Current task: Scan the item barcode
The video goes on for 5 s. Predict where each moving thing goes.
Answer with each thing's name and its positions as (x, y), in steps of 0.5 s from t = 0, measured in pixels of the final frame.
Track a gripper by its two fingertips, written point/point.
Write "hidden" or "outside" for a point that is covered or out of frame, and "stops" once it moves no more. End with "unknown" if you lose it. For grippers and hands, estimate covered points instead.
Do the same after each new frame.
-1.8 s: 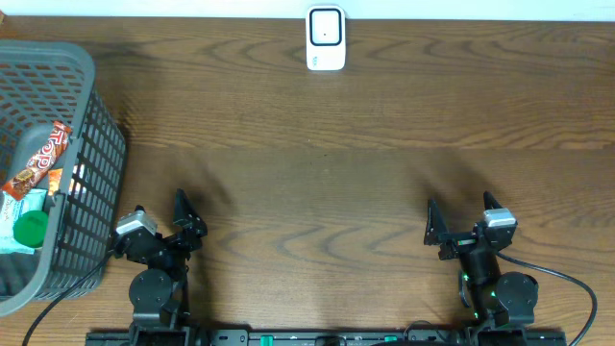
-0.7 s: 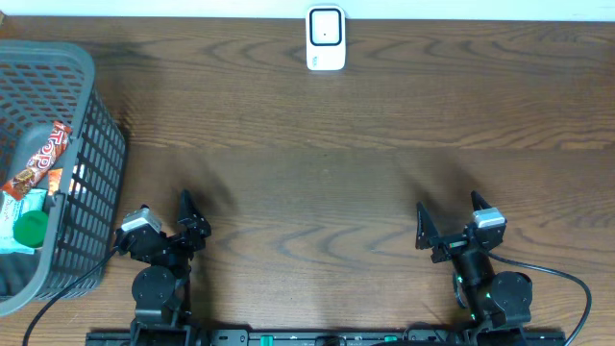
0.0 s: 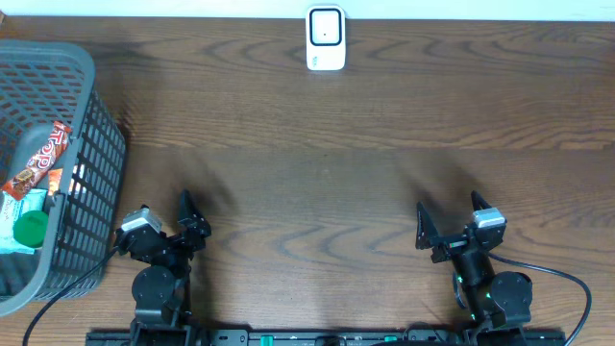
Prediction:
robot's left gripper: (145, 204)/(183, 190) (145, 204)/(183, 190) (164, 198)/(205, 193) (160, 162)/(209, 161) (83, 135)/(133, 109) outside outside/(6, 206) (13, 258)/(24, 213) (19, 259)/(32, 217) (29, 265)/(42, 223) (16, 228)/(38, 181)

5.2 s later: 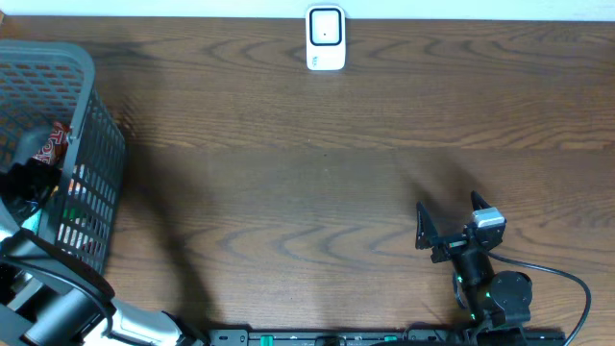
green-lidded jar: hidden hidden hidden hidden (35, 38) (187, 91) (256, 141) (261, 160) hidden hidden hidden
robot's left gripper: (30, 225)/(58, 182) (61, 242)/(91, 203) (74, 245)/(95, 219) outside/(8, 149) (50, 79)/(89, 50) (208, 93)/(244, 77) (258, 148)/(288, 136) (252, 164)/(281, 153) (247, 147)/(292, 136) (85, 118)/(145, 86) (12, 169)/(26, 115)

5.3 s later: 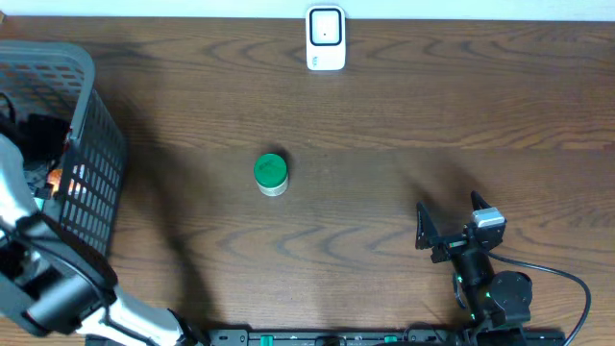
small orange packet: (61, 182) (61, 182) hidden hidden hidden hidden hidden (341, 181) stops
robot's left gripper: (48, 178)/(61, 132) (65, 187)/(77, 144) (69, 187)/(77, 165) (4, 154)/(12, 128) (182, 109)/(201, 86) (339, 147)/(356, 129) (342, 179)/(351, 154) (277, 80)/(322, 47) outside outside/(33, 181) (8, 230)/(51, 213)

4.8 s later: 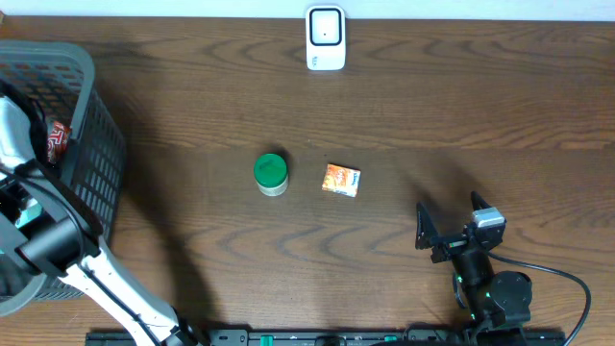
light teal wipes pack: (19, 221) (19, 222) (16, 227) (13, 242) (30, 232) (34, 230) (31, 231) hidden hidden hidden (38, 124)
red candy bar: (37, 161) (37, 161) (37, 161) (37, 161) hidden (70, 159) (71, 159) (68, 160) (60, 162) stops
grey plastic basket: (52, 173) (52, 173) (52, 173) (52, 173) (65, 171) (69, 171) (69, 171) (67, 173) (62, 176) stops
robot's left gripper: (8, 226)/(49, 201) (2, 226)/(45, 210) outside/(30, 213) (20, 241)/(21, 241) (45, 141)/(52, 137) (27, 191)/(63, 170) (34, 211)/(71, 194) (34, 243)/(40, 239) (33, 226)/(35, 225) outside (15, 97)/(17, 95)

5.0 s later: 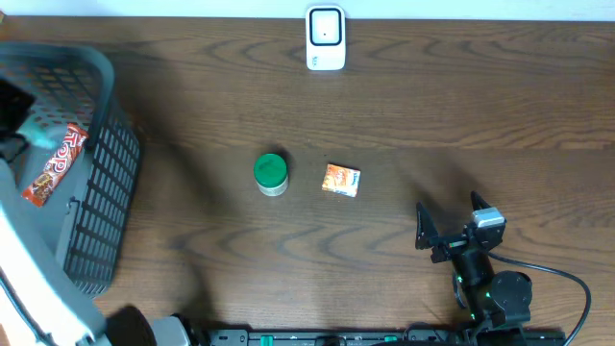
light teal wipes pack: (27, 130) (203, 72) (359, 114) (411, 181) (412, 188) stops
robot's left gripper: (7, 103)/(9, 101) (208, 59)/(210, 59) (381, 105)/(382, 106) (406, 170)/(407, 170) (347, 150)/(377, 147) (67, 74)/(124, 43) outside/(17, 135) (20, 150)/(65, 137) (35, 156)/(80, 147) (57, 155)/(59, 154) (4, 109)/(6, 107)

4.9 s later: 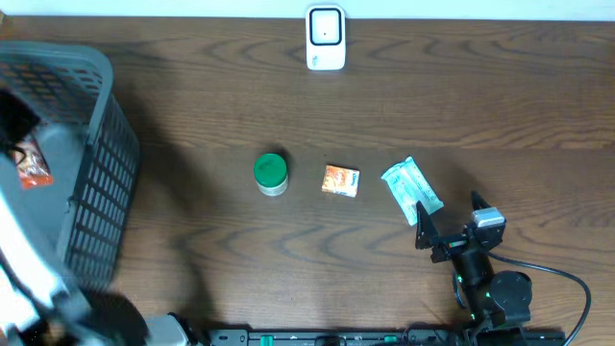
red candy bar: (27, 149) (161, 169) (294, 189) (360, 214) (365, 219) stops
robot's left gripper: (7, 114)/(9, 112) (241, 109)/(242, 109) (352, 174)/(352, 175) (372, 185)/(369, 200) (361, 166)/(372, 186) (112, 28)/outside (112, 42)/(183, 42) (89, 72)/(172, 88) (44, 129)/(141, 146) (10, 186)/(117, 200) outside/(91, 289)
robot's right gripper: (421, 203)/(469, 193) (421, 203)/(469, 193) (421, 203)/(469, 193) (421, 203)/(469, 193) (421, 203)/(469, 193) (421, 203)/(469, 193) (421, 203)/(469, 193) (421, 203)/(469, 193) (423, 198)/(472, 186) (413, 218)/(457, 206) (389, 213)/(424, 217)

